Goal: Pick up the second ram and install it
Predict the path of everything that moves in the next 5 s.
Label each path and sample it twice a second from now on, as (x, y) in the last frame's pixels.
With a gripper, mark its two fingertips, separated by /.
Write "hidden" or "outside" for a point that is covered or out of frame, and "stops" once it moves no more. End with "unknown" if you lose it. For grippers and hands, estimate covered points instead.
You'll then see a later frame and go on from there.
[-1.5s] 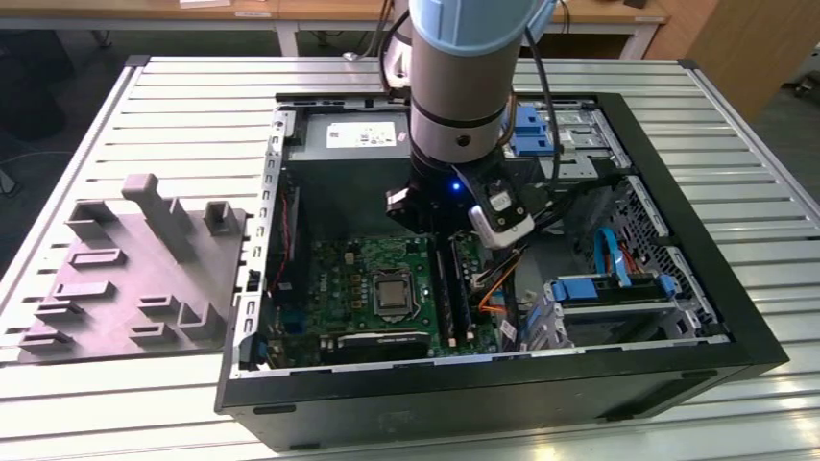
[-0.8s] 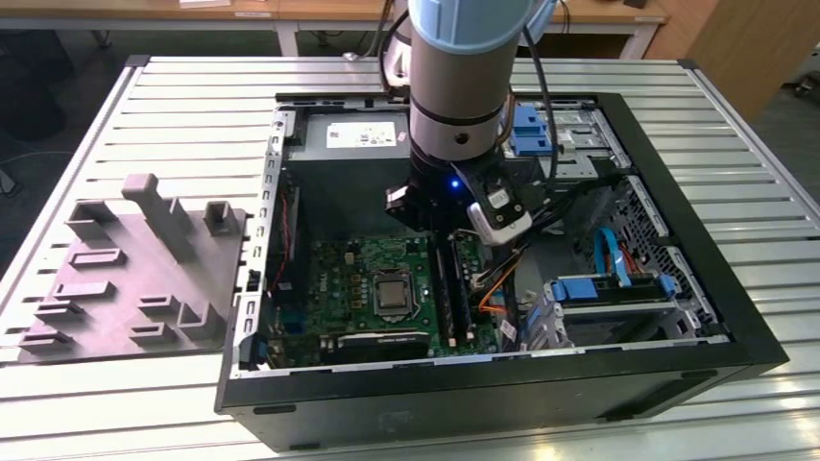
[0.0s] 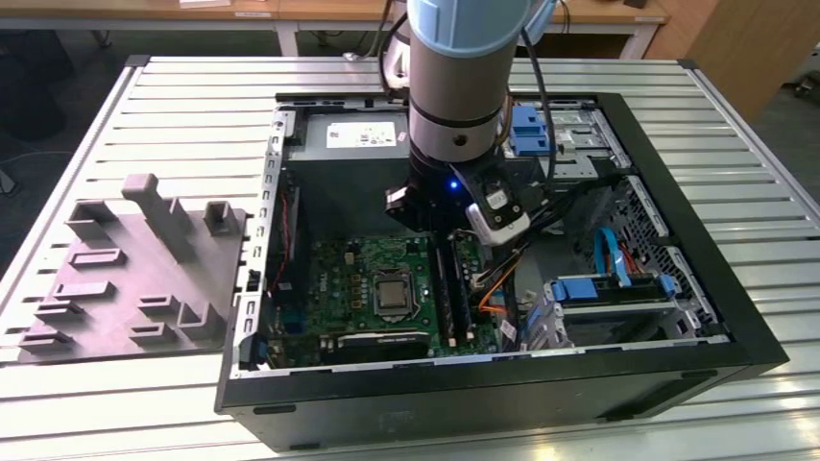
gripper: (442, 248)/(442, 248) (442, 249)/(442, 249) (442, 250)/(442, 250) (442, 251)/(442, 251) (442, 251)/(442, 251) (441, 252)/(441, 252) (442, 251)/(441, 251) (443, 246)/(443, 246) (444, 247)/(444, 247) (445, 255)/(445, 255) (447, 265)/(447, 265)

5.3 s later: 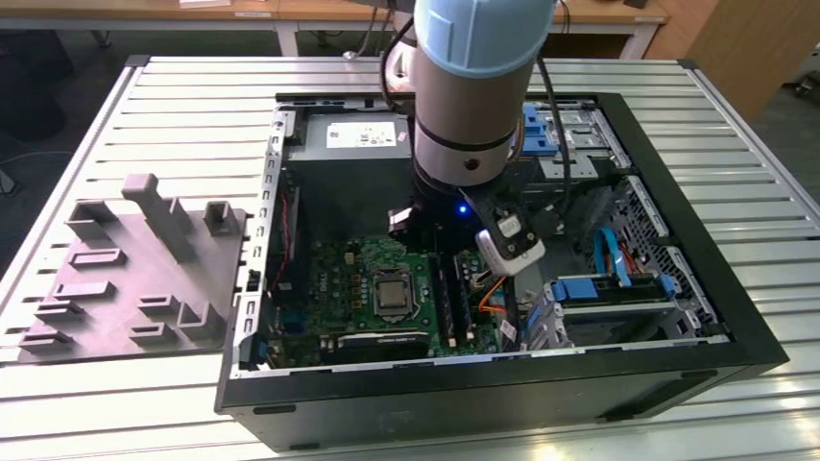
gripper: (448, 270)/(448, 270) (450, 281)/(450, 281) (451, 290)/(451, 290) (453, 298)/(452, 298) (453, 301)/(453, 301) stops

